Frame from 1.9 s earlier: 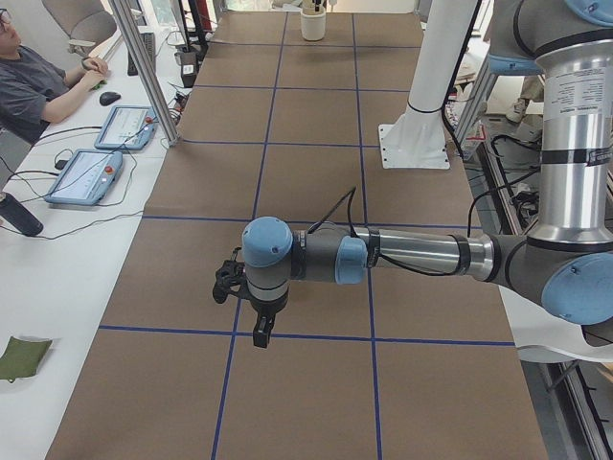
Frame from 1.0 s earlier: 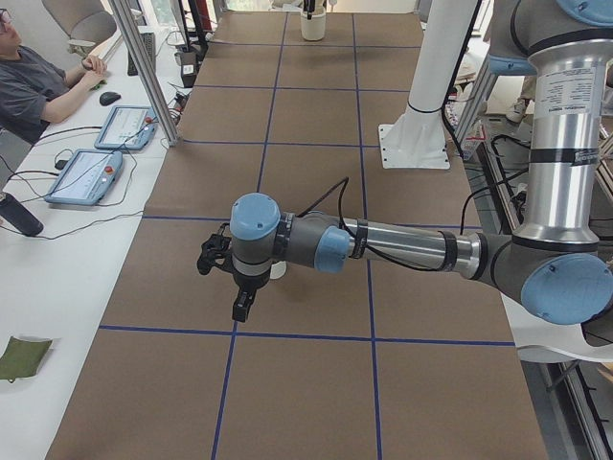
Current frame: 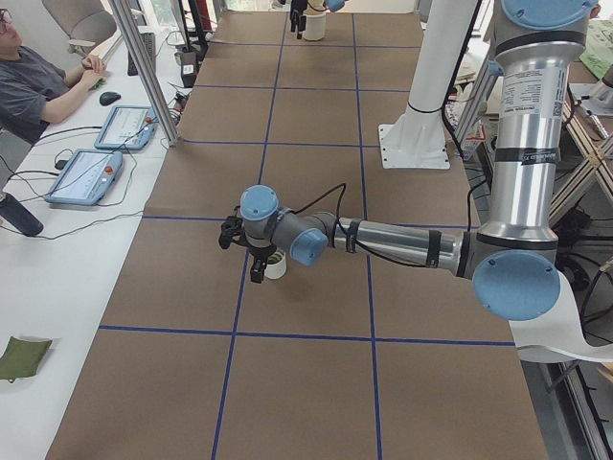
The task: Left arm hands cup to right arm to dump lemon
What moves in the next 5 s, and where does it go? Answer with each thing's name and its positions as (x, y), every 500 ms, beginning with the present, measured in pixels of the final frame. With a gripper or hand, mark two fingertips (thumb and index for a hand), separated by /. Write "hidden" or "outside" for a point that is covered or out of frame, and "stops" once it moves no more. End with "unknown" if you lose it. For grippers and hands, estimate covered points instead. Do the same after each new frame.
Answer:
white cup: (275, 264) (275, 264) (275, 264) (276, 263) (262, 235) (242, 194) (227, 157) (234, 131) (240, 117) (250, 106) (257, 99)
robot's left gripper: (259, 279)/(268, 252) (263, 277)/(269, 255) (268, 272)/(271, 263) (270, 267)/(270, 266) (267, 252)/(267, 251) (242, 207)/(242, 206) (230, 156)/(229, 155) (238, 128)/(237, 128) (245, 114)/(244, 114) (257, 104)/(256, 104) (271, 92)/(271, 92)
robot's right gripper: (298, 38)/(293, 31) (298, 39)/(292, 33) (298, 39)/(292, 33) (298, 39)/(292, 33) (288, 39)/(281, 33) (276, 46)/(267, 38) (269, 60)/(257, 50) (270, 74)/(257, 62) (278, 89)/(265, 74) (281, 93)/(269, 77) (281, 93)/(270, 76)

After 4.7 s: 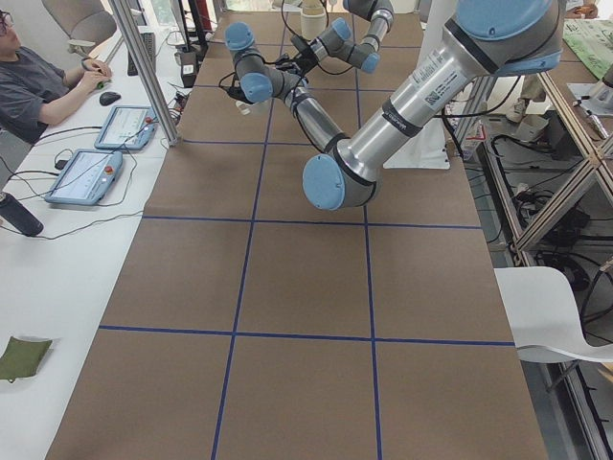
white cup: (253, 103) (259, 97) (265, 91) (272, 84) hidden hidden hidden (263, 61) (262, 46) (275, 29) (287, 13)
person's left hand: (100, 67)/(107, 76) (82, 59)/(85, 62) (64, 51)/(64, 48) (45, 42)/(42, 35) (63, 56)/(63, 54) (81, 70)/(85, 75) (92, 79)/(97, 87) stops
person's right hand: (101, 72)/(109, 77) (101, 72)/(109, 77) (101, 72)/(109, 78) (101, 73)/(109, 79) (100, 74)/(109, 79) (100, 74)/(108, 79) (100, 70)/(107, 75) (92, 66)/(98, 71) (79, 67)/(84, 73) stops
robot's left gripper: (262, 100)/(261, 100) (276, 88)/(276, 88) (285, 82)/(284, 82) (287, 80)/(286, 80) (290, 80)/(285, 78) (291, 80)/(272, 70) (275, 101)/(257, 85) (264, 150)/(252, 128) (249, 202)/(249, 178) (232, 242)/(241, 217) (229, 255)/(240, 229)
robot's right gripper: (281, 93)/(269, 77) (281, 92)/(270, 76) (281, 92)/(269, 76) (281, 92)/(269, 76) (281, 93)/(270, 78) (281, 93)/(271, 78) (275, 85)/(265, 71) (267, 77)/(258, 64) (266, 56)/(258, 45) (275, 38)/(269, 29) (291, 23)/(285, 17)

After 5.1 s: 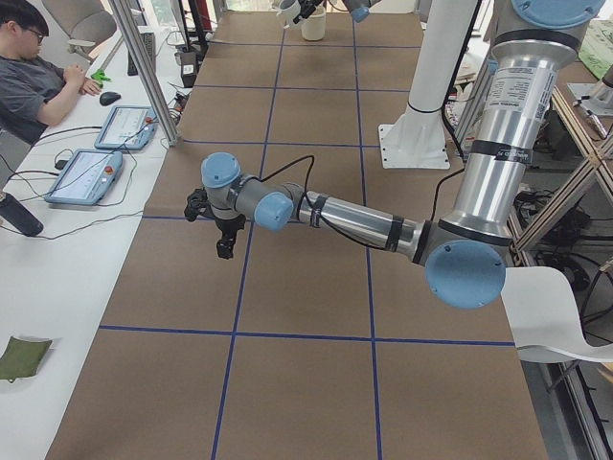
white cup: (289, 10) (299, 6) (309, 2) stops
robot's right gripper: (293, 20)/(287, 15) (301, 9)/(297, 9) outside/(304, 4) outside/(312, 4) outside/(314, 2) outside outside outside outside outside outside

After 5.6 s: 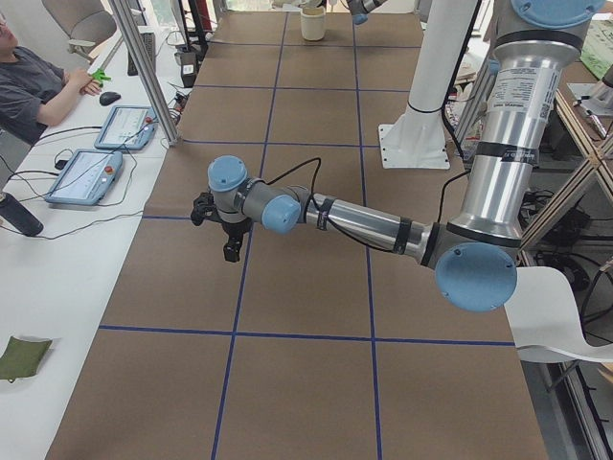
white cup: (310, 0) (305, 9) (299, 18) (284, 22) (267, 25) (251, 28) hidden hidden hidden hidden hidden
person's right hand: (85, 71)/(92, 77) (85, 71)/(92, 77) (85, 71)/(92, 77) (85, 71)/(92, 77) (85, 71)/(92, 77) (84, 71)/(91, 76) (59, 62)/(63, 63) (34, 54)/(36, 50) (9, 46)/(9, 37) (8, 47)/(6, 40) (8, 48)/(5, 41)
robot's left gripper: (236, 259)/(246, 233) (236, 259)/(246, 233) (235, 254)/(244, 227) (237, 232)/(246, 205) (242, 197)/(246, 169) (259, 162)/(257, 137) (260, 131)/(255, 109) (256, 114)/(249, 93) (259, 107)/(251, 87) (261, 107)/(253, 87) (265, 105)/(259, 88)
robot's right gripper: outside/(307, 3) (308, 12)/(305, 17) (305, 26)/(299, 25) (287, 30)/(277, 25) (268, 29)/(258, 23) (256, 39)/(246, 32) (250, 59)/(241, 49) (252, 82)/(245, 69) (262, 100)/(255, 84) (267, 105)/(260, 89) (266, 106)/(259, 90)

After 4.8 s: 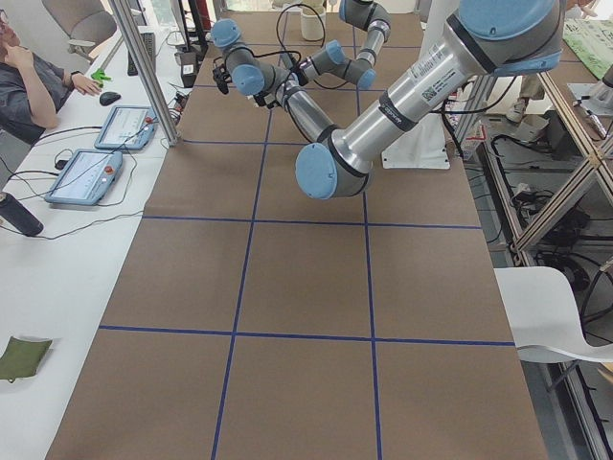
white cup: hidden hidden hidden (262, 95) (262, 95) (262, 95) (262, 95) (262, 98) (261, 109) (259, 126) (257, 143)
person's right hand: (8, 48)/(5, 41) (8, 48)/(5, 42) (8, 49)/(5, 42) (9, 49)/(6, 42) (35, 56)/(35, 54) (62, 63)/(65, 66) (83, 69)/(89, 75) stops
robot's left gripper: (263, 106)/(256, 87) (267, 105)/(261, 89) (266, 102)/(264, 95) (266, 102)/(264, 96) (265, 99)/(265, 99) (265, 100)/(265, 99) (265, 101)/(265, 100) (265, 102)/(264, 101) (261, 106)/(261, 105) (256, 114)/(255, 114) (252, 136)/(252, 135)
robot's right gripper: (266, 106)/(260, 90) (265, 106)/(259, 90) (265, 105)/(258, 89) (264, 105)/(258, 89) (264, 105)/(258, 88) (266, 103)/(259, 86) (271, 97)/(263, 80) (283, 91)/(274, 75) (283, 85)/(274, 69) (269, 75)/(262, 62) (269, 60)/(264, 48)

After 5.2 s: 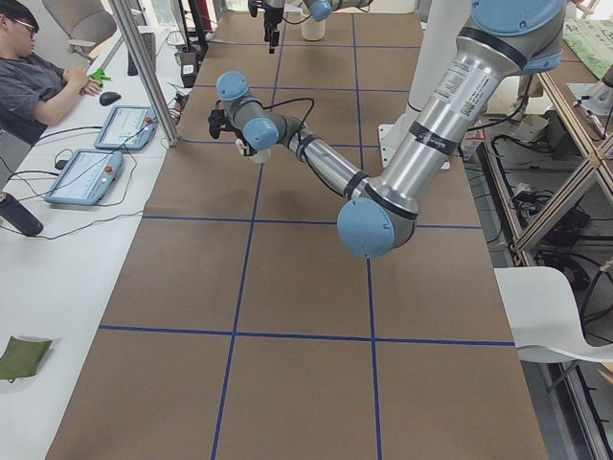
white cup: (256, 150) (262, 186) (268, 221) (274, 256) (275, 260) (276, 262) (276, 262) hidden hidden hidden (276, 262)
robot's left gripper: (254, 152)/(254, 152) (255, 204)/(256, 203) (263, 250)/(264, 249) (267, 259)/(267, 258) (266, 263)/(269, 256) (255, 273)/(266, 248) (244, 304)/(258, 275) (254, 336)/(267, 302) (252, 342)/(261, 306) (248, 336)/(256, 300) (248, 334)/(256, 298)
robot's right gripper: (271, 52)/(266, 41) (276, 35)/(273, 25) (280, 22)/(277, 12) (283, 18)/(279, 9) (285, 19)/(282, 9) (288, 18)/(284, 9) (292, 15)/(289, 6) (296, 12)/(295, 3) (302, 11)/(301, 2) (307, 11)/(306, 2) (307, 10)/(306, 0)

